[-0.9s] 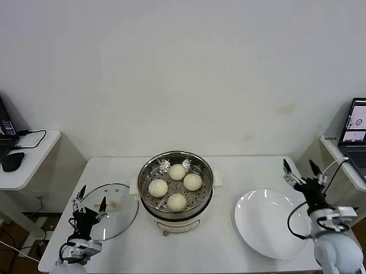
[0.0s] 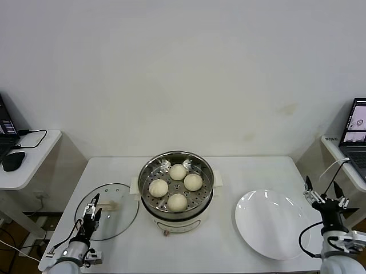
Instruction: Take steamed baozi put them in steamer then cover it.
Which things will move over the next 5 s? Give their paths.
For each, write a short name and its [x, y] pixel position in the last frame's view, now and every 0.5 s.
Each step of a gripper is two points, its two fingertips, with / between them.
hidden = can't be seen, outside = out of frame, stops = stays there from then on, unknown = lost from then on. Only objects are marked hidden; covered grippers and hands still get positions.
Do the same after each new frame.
glass lid with cream handle: [107, 211] [107, 211] [107, 211] [107, 211] [107, 211] [105, 210] [95, 206] [81, 198] [81, 186] [98, 176] [129, 175]
robot's left gripper: [99, 193]/[102, 207] [99, 189]/[101, 204] [99, 186]/[103, 201] [99, 183]/[104, 198] [98, 187]/[102, 198] [100, 193]/[101, 195] [94, 190]/[95, 191] [75, 180]/[75, 181] [64, 166]/[65, 168] [87, 155]/[88, 157] [120, 154]/[121, 155]
robot's right gripper: [335, 182]/[309, 176] [336, 187]/[310, 181] [334, 190]/[308, 183] [335, 191]/[308, 185] [335, 192]/[308, 186] [335, 193]/[309, 186] [336, 190]/[310, 183] [336, 187]/[310, 180] [337, 188]/[311, 180] [340, 190]/[313, 182] [344, 193]/[316, 185]

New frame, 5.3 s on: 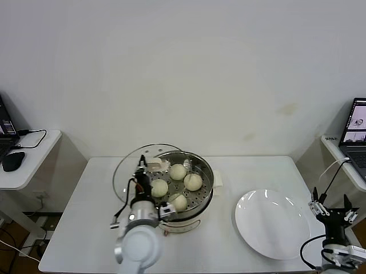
glass lid with cream handle: [152, 176] [168, 177] [178, 179] stops
robot's left gripper: [143, 154]/[143, 156] [168, 154]/[168, 155] [174, 157]/[174, 159] [171, 159]/[171, 160] [171, 159]/[172, 161] [172, 160]/[172, 162] [174, 159]/[175, 165] [175, 156]/[178, 172] [165, 158]/[172, 175] [125, 158]/[143, 174] [87, 180]/[116, 189]
robot's right gripper: [345, 195]/[316, 187] [347, 199]/[319, 190] [348, 199]/[319, 190] [347, 199]/[319, 190] [348, 200]/[319, 191] [349, 200]/[320, 191] [350, 200]/[321, 191] [350, 200]/[321, 191] [346, 200]/[318, 192] [322, 196]/[296, 191] [297, 201]/[273, 198]

